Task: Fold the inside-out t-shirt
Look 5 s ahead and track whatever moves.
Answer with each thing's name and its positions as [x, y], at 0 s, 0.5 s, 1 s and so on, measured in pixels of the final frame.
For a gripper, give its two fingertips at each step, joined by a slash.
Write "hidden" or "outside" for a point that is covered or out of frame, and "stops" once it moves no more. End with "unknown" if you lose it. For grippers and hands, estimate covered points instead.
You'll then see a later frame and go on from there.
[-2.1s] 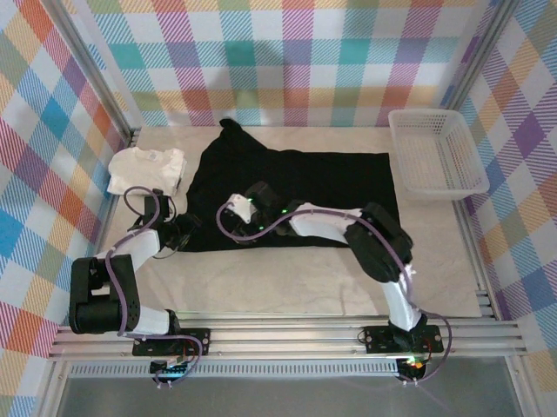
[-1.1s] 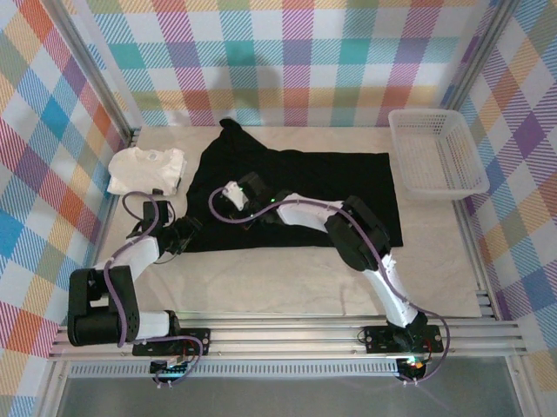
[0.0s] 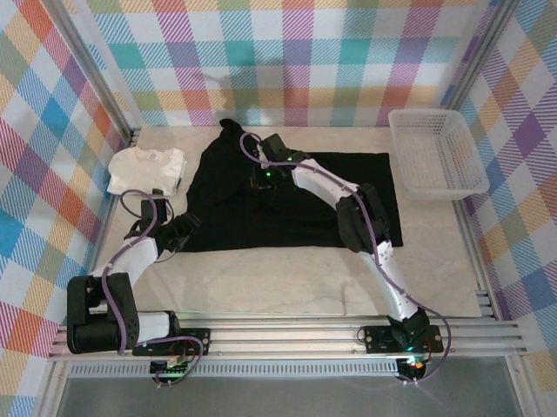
black t-shirt with floral print: [285, 196] [285, 196] [285, 196] [285, 196] [285, 196] [285, 200] [283, 215] [282, 228] stops
robot's left gripper: [185, 237]/[195, 224] [199, 206]/[210, 195] [205, 204]/[213, 196] [208, 186]/[214, 180] [208, 180]/[217, 170] [209, 219]/[220, 209] [201, 259]/[212, 249] [197, 208]/[209, 198] [202, 197]/[214, 188] [202, 197]/[215, 188] [204, 181]/[217, 172]
robot's right gripper: [256, 182]/[259, 182] [270, 191]/[278, 189] [275, 191]/[284, 189] [275, 190]/[284, 189] [317, 200]/[330, 199] [365, 226]/[376, 230] [372, 257]/[383, 262] [358, 186]/[376, 190] [367, 175]/[384, 178] [368, 174]/[383, 177] [373, 175]/[375, 175]

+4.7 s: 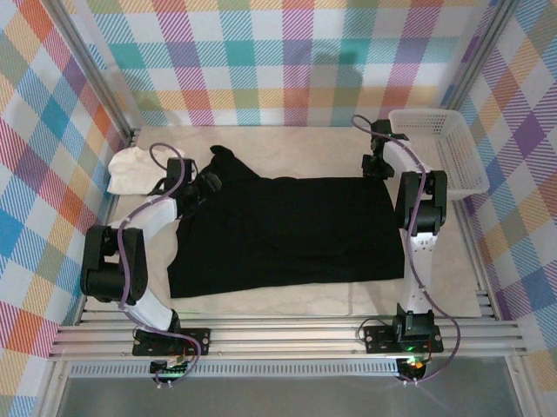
black t-shirt with floral print: [282, 228] [282, 228] [282, 228] [282, 228] [282, 228] [282, 230] [283, 236] [284, 245] stops
robot's left gripper: [203, 193]/[216, 184] [204, 169]/[218, 161] [212, 153]/[225, 147] [211, 150]/[221, 145] [219, 145]/[219, 145] [208, 146]/[208, 146] [185, 184]/[186, 184] [187, 214]/[187, 213] [190, 234]/[190, 234] [196, 240]/[196, 240] [198, 235]/[198, 235]
robot's right gripper: [370, 175]/[378, 176] [374, 175]/[375, 175] [374, 177]/[374, 177] [373, 177]/[374, 177] [373, 177]/[373, 177] [378, 170]/[378, 170] [386, 190]/[386, 190] [388, 210]/[388, 210] [387, 224]/[390, 225] [320, 213]/[335, 208] [225, 251]/[232, 240]

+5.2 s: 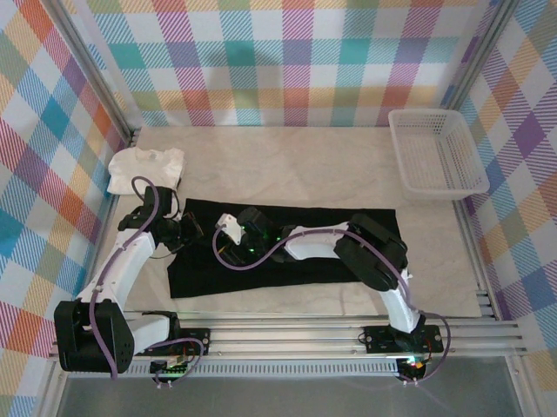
robot's left gripper: [198, 235]/[198, 235] [198, 235]/[198, 235] [198, 235]/[198, 235] [197, 236]/[197, 236] [192, 260]/[198, 255] [182, 241]/[196, 230] [184, 234]/[202, 222] [173, 241]/[198, 224] [181, 242]/[205, 229] [212, 245]/[224, 239] [211, 240]/[211, 240]
robot's right gripper: [221, 251]/[228, 240] [219, 250]/[224, 241] [222, 245]/[222, 244] [228, 248]/[228, 248] [239, 262]/[239, 261] [243, 262]/[247, 252] [239, 255]/[243, 251] [238, 248]/[245, 243] [241, 249]/[247, 244] [242, 248]/[249, 243] [247, 246]/[254, 241]

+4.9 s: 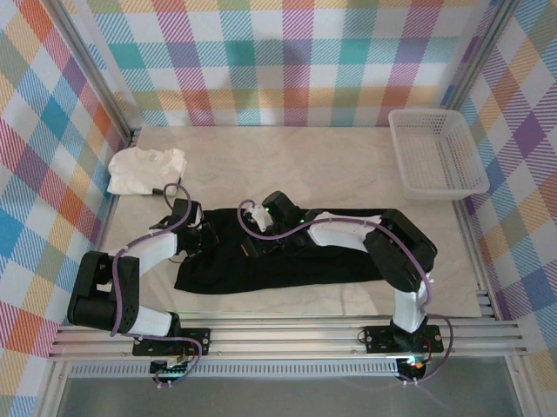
black t-shirt with floral print: [291, 248] [245, 236] [198, 223] [217, 225] [236, 228] [252, 233] [255, 234] [256, 233] [264, 231] [268, 229] [268, 229]
robot's left gripper: [213, 241]/[213, 241] [181, 209]/[181, 209] [126, 185]/[126, 185] [145, 184]/[146, 185] [221, 205]/[221, 206] [281, 216]/[305, 214] [224, 233]/[248, 228] [245, 240]/[250, 239] [284, 231]/[284, 231] [309, 247]/[321, 254] [247, 212]/[268, 212]
robot's right gripper: [245, 247]/[252, 242] [278, 222]/[287, 218] [289, 224]/[299, 221] [274, 232]/[282, 230] [289, 217]/[298, 217] [327, 216]/[337, 218] [281, 214]/[293, 213] [285, 214]/[288, 214] [290, 196]/[293, 197] [304, 189]/[313, 193] [298, 228]/[312, 228]

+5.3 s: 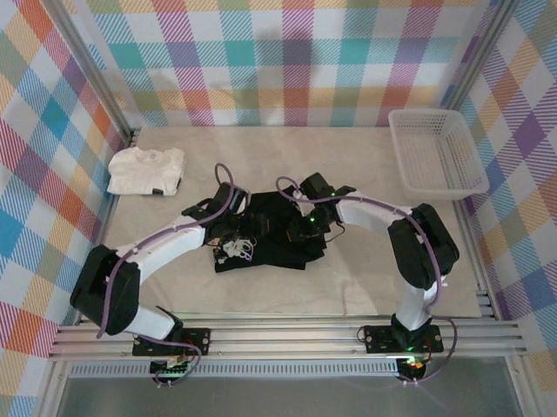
black t-shirt with floral print: [268, 229] [272, 231] [272, 231] [272, 231] [273, 229] [273, 228] [274, 227] [286, 221] [292, 221] stops
robot's left gripper: [241, 227]/[262, 226] [237, 233]/[259, 232] [233, 233]/[255, 232] [232, 234]/[255, 232] [234, 239]/[256, 238] [223, 219]/[247, 216] [224, 210]/[245, 204] [262, 252]/[282, 251] [265, 221]/[283, 217] [252, 243]/[269, 240] [237, 195]/[259, 188]
robot's right gripper: [293, 237]/[301, 235] [325, 237]/[328, 238] [310, 212]/[324, 212] [299, 200]/[301, 200] [307, 178]/[311, 178] [315, 189]/[325, 189] [293, 241]/[302, 241] [302, 195]/[311, 195] [303, 214]/[313, 214] [307, 227]/[316, 227] [320, 185]/[339, 188]

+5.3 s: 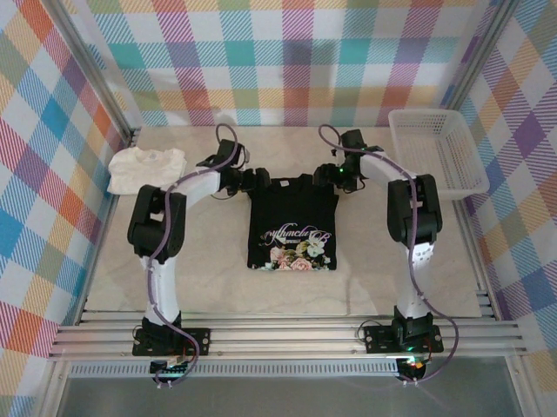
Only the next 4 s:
black t-shirt with floral print: [292, 223] [292, 223] [292, 223] [292, 219] [289, 196] [286, 141] [290, 157] [296, 192] [301, 220]
robot's left gripper: [245, 187]/[266, 182] [258, 190]/[275, 186] [269, 195]/[272, 194] [265, 189]/[266, 189] [261, 159]/[262, 158] [255, 94]/[256, 93] [269, 208]/[270, 208] [269, 216]/[270, 216] [248, 215]/[267, 209]
robot's right gripper: [317, 183]/[337, 187] [310, 187]/[325, 189] [311, 190]/[316, 191] [312, 183]/[312, 183] [311, 159]/[311, 159] [311, 97]/[311, 97] [323, 201]/[323, 201] [322, 200]/[323, 200] [327, 197]/[340, 199]

